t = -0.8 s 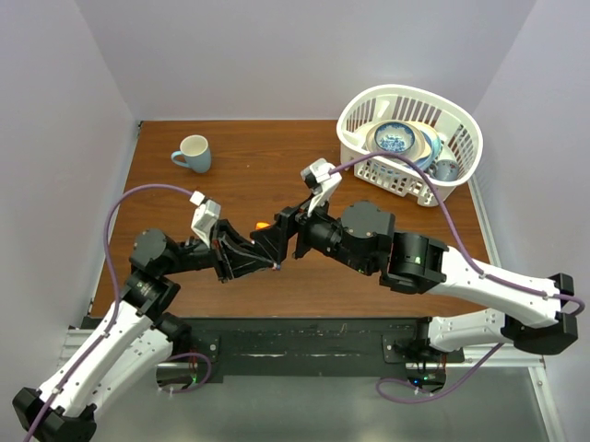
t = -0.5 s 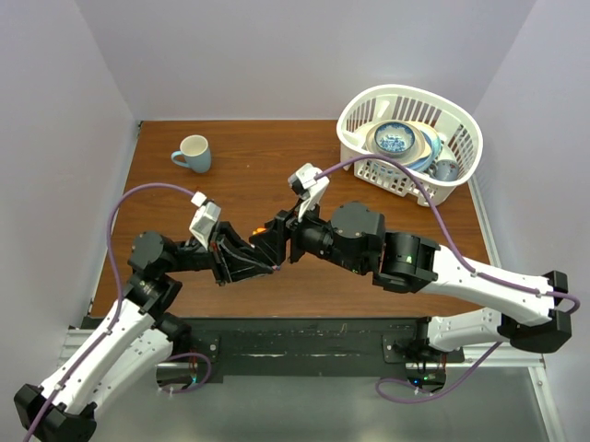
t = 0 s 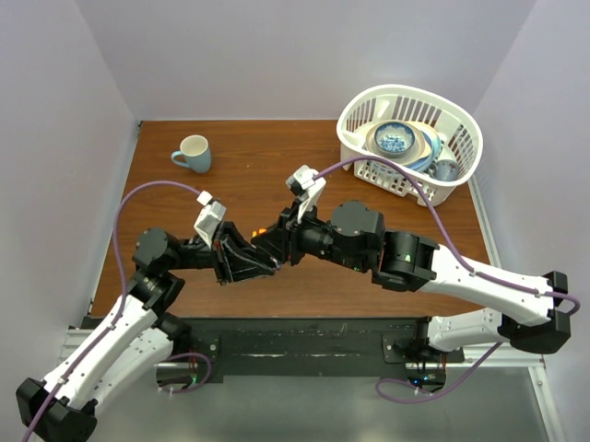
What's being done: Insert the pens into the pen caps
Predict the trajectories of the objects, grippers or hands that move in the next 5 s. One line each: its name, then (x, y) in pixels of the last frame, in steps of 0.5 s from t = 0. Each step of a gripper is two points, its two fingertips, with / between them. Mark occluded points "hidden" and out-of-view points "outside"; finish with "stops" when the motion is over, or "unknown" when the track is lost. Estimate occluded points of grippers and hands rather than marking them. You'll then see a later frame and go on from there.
black highlighter with orange cap: (260, 246) (267, 246) (272, 245) (273, 245) (273, 244) (272, 232) hidden hidden (236, 250) (242, 254) (242, 254)
robot's left gripper: (275, 265)/(275, 267) (282, 266)/(281, 268) (285, 266)/(285, 268) (285, 263)/(284, 265) (283, 264)/(282, 266) (283, 243)/(283, 245) (244, 237)/(247, 237) (229, 252)/(232, 252) (230, 259)/(235, 260) (235, 234)/(252, 235) (244, 198)/(264, 216)
robot's right gripper: (253, 241)/(256, 238) (261, 246)/(264, 243) (266, 247)/(269, 245) (267, 247)/(270, 244) (267, 250)/(270, 248) (284, 266)/(298, 258) (316, 263)/(342, 252) (326, 272)/(353, 259) (329, 270)/(357, 258) (325, 269)/(355, 257) (330, 249)/(362, 238)

